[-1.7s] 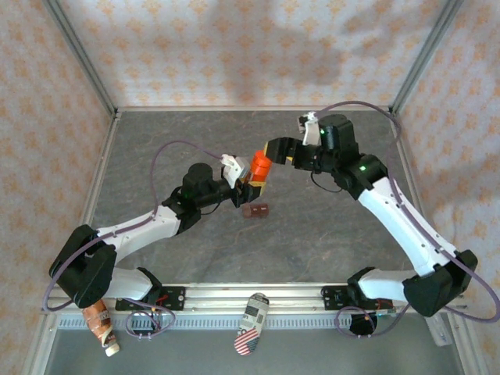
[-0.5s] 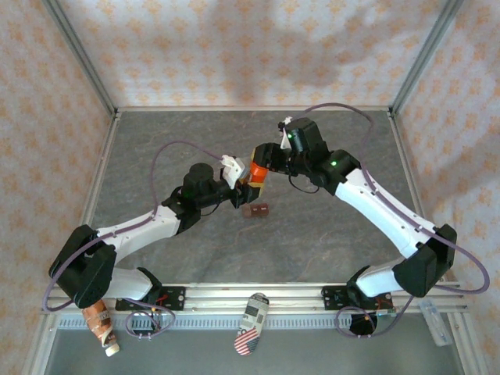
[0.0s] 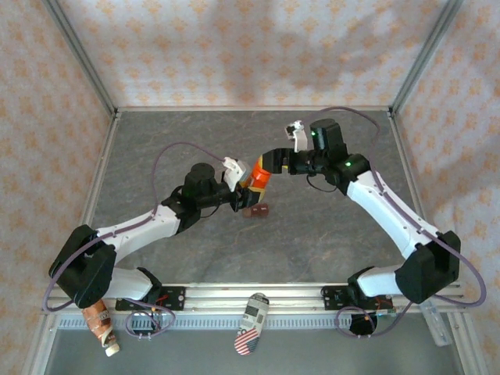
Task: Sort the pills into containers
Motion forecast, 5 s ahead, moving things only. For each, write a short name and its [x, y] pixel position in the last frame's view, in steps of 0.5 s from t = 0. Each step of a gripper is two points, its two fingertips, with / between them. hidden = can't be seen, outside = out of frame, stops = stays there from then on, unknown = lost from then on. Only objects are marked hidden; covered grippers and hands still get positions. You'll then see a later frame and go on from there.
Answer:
robot's right gripper: [261, 162]/[277, 161] [259, 153]/[279, 159] [255, 158]/[274, 163] [256, 158]/[271, 161] [257, 163]/[268, 161] [264, 152]/[284, 154] [262, 153]/[284, 159] [258, 156]/[276, 160] [257, 158]/[271, 161] [260, 163]/[270, 161] [264, 159]/[278, 159]

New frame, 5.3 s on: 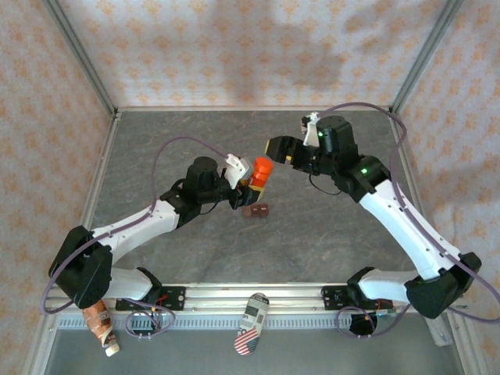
robot's right gripper: [268, 148]/[285, 154] [256, 159]/[275, 164] [256, 160]/[274, 165] [257, 161]/[270, 164] [254, 164]/[268, 167] [259, 168]/[269, 166] [262, 168]/[277, 166] [266, 156]/[285, 164] [257, 157]/[276, 164] [254, 158]/[272, 164] [257, 160]/[268, 162]

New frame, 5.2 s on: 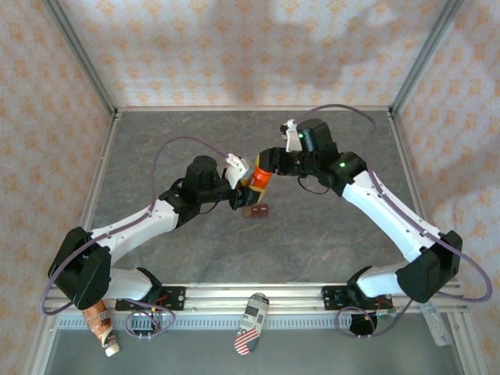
robot's right gripper: [260, 161]/[270, 161] [265, 160]/[279, 160] [263, 156]/[282, 162] [259, 160]/[274, 164] [260, 162]/[271, 162] [263, 166]/[270, 162] [265, 158]/[280, 157] [264, 155]/[284, 161] [255, 156]/[275, 162] [256, 159]/[267, 162] [260, 163]/[269, 160]

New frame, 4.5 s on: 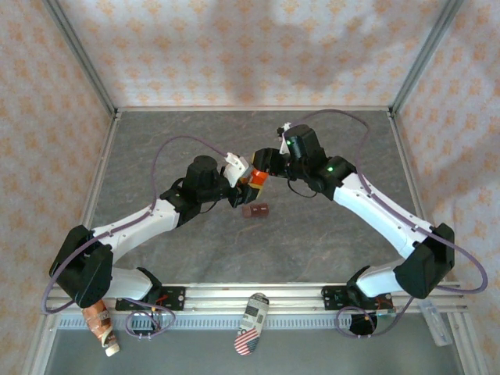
robot's right gripper: [256, 159]/[267, 162] [260, 163]/[269, 160] [263, 154]/[279, 155] [258, 151]/[278, 158] [253, 155]/[273, 161] [252, 157]/[269, 162] [254, 160]/[265, 161] [255, 168]/[266, 163] [264, 150]/[281, 157] [252, 160]/[271, 166] [256, 160]/[266, 163]

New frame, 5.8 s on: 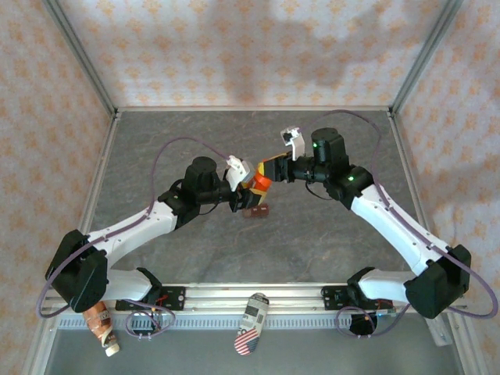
orange pill bottle: [258, 184] [258, 185] [258, 185] [257, 185] [252, 182] [249, 178] [244, 181] [237, 191] [233, 201] [233, 209] [234, 215]
orange bottle cap: [268, 166] [270, 163] [272, 160] [273, 158] hidden hidden [310, 210] hidden hidden hidden hidden
robot's left gripper: [259, 181]/[265, 192] [261, 187]/[266, 198] [259, 185]/[264, 195] [258, 184]/[263, 194] [249, 180]/[257, 189] [247, 179]/[256, 187] [241, 178]/[250, 186] [235, 193]/[243, 200] [225, 202]/[234, 208] [228, 213]/[237, 220] [228, 220]/[238, 226]
robot's right gripper: [261, 165]/[269, 162] [264, 171]/[272, 166] [264, 163]/[272, 162] [273, 157]/[282, 156] [304, 184]/[316, 187] [312, 201]/[323, 204] [305, 197]/[325, 203] [285, 191]/[304, 195] [268, 200]/[286, 202] [266, 200]/[283, 201] [264, 203]/[281, 204]

